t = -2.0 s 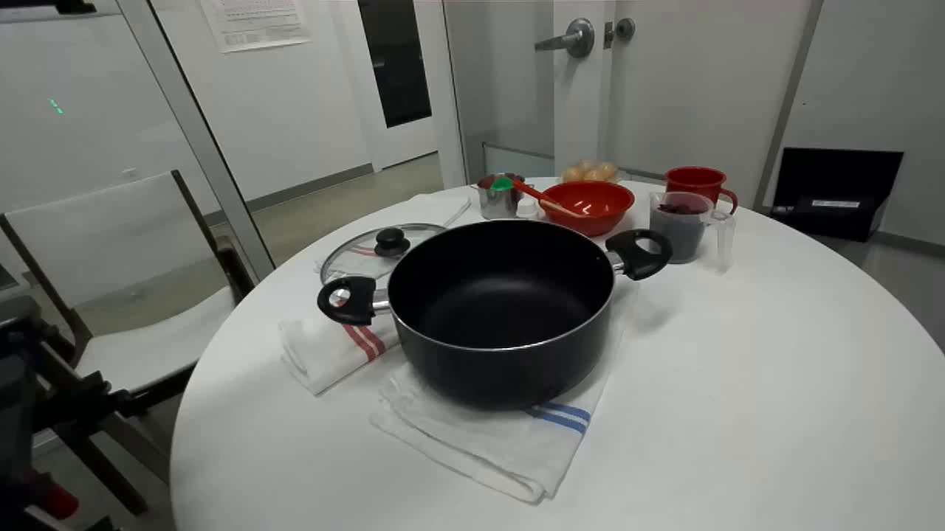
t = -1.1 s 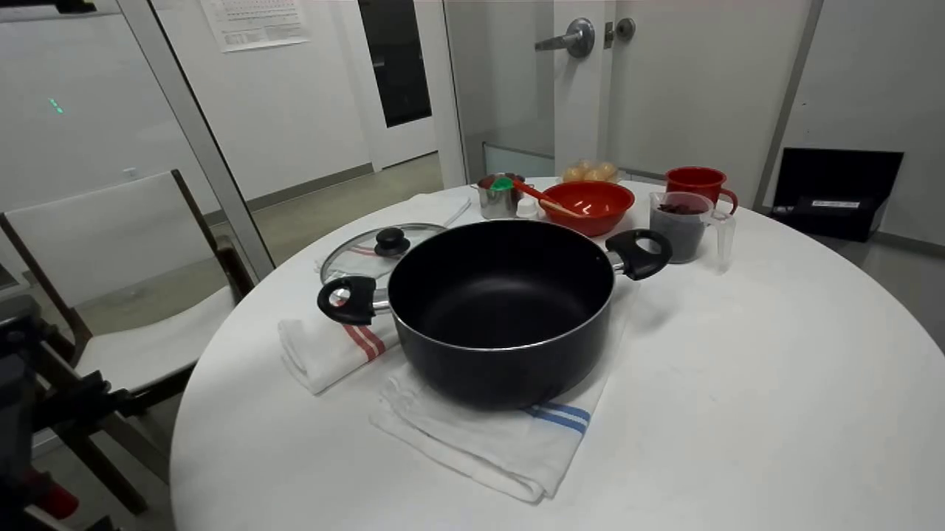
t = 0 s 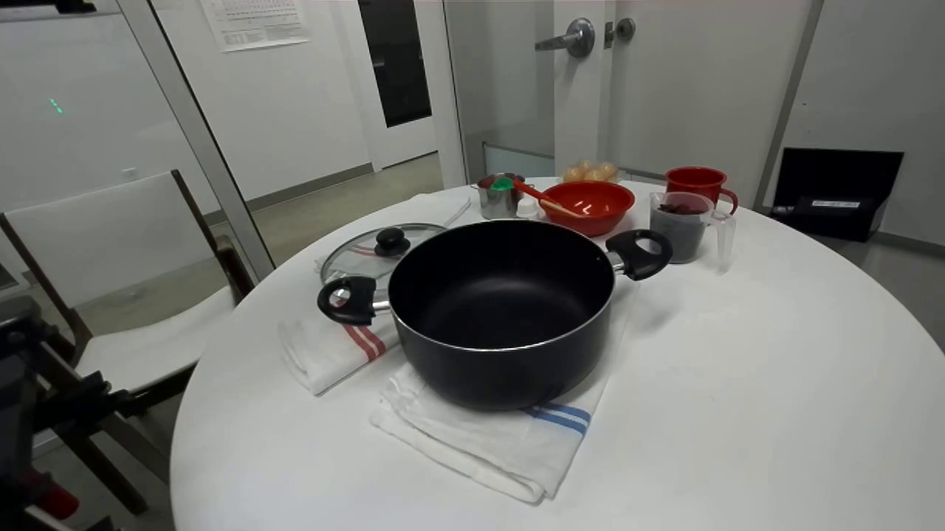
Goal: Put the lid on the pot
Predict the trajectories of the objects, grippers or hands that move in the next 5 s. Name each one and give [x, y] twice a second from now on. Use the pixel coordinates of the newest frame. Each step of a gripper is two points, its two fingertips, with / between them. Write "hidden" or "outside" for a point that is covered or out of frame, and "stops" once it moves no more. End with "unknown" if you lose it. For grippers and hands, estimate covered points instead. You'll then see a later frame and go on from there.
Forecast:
glass lid with black knob: [393, 255] [393, 255] [393, 255] [393, 255] [393, 255] [393, 255] [393, 255] [393, 255] [393, 254] [394, 242] [394, 207]
gripper: outside [327, 45]/[243, 56] [366, 112]/[295, 120] [393, 172]/[332, 177] [408, 210]/[353, 215] [414, 232]/[361, 237] [414, 235]/[361, 240] [409, 243]/[368, 246] [406, 241]/[378, 244] [408, 229]/[380, 232] [404, 184]/[375, 188]

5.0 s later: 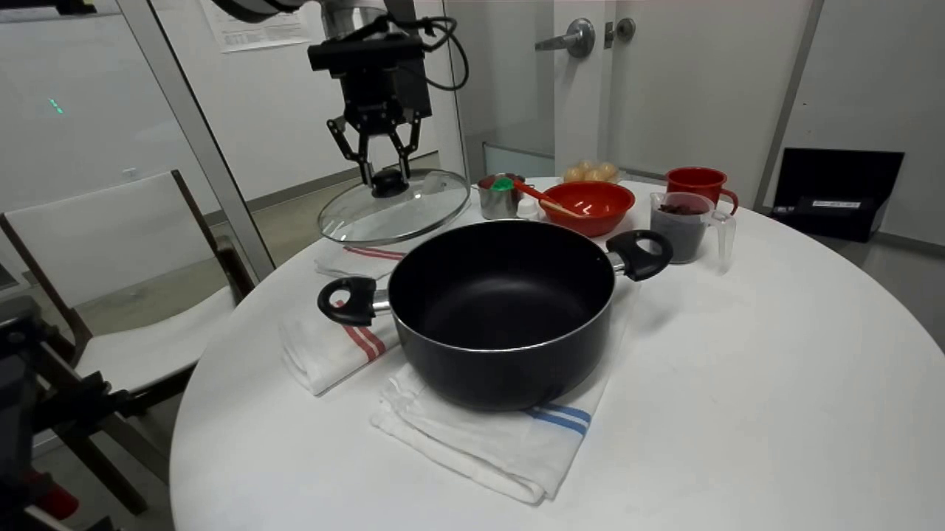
glass lid with black knob: [394, 207] [410, 179] [426, 182] [439, 209] [453, 235] [464, 246] [474, 262] [483, 268] [489, 270] [494, 273] [499, 275]
gripper: [404, 184]/[375, 188] [418, 146]/[385, 150] [443, 150]/[408, 150] [447, 189]/[412, 181] [465, 205]/[431, 194] [474, 211]/[442, 199] [479, 229]/[450, 216] [489, 236]/[462, 221] [491, 241]/[465, 225] [496, 246]/[471, 229] [499, 249]/[475, 231]

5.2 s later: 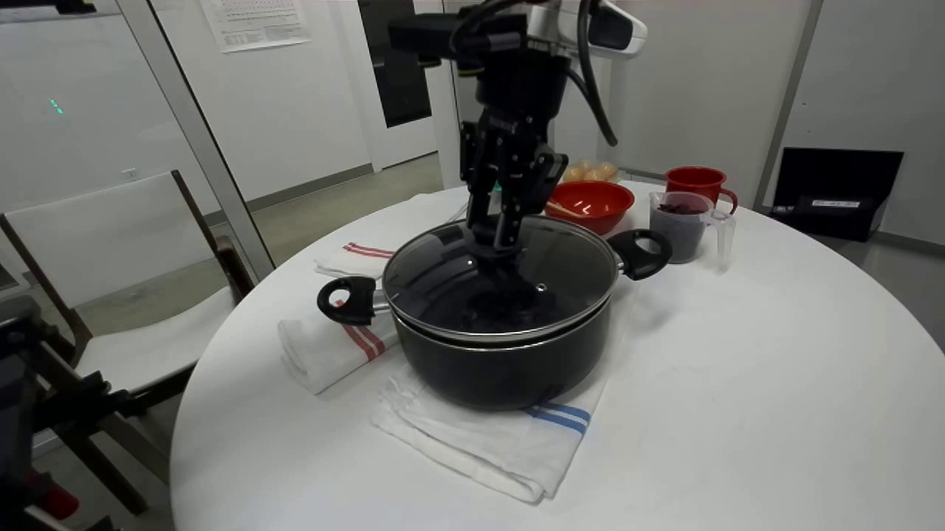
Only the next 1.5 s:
gripper: [502, 248]/[477, 231] [504, 249]/[479, 232] [520, 236]/[476, 209] [524, 229]/[476, 201]

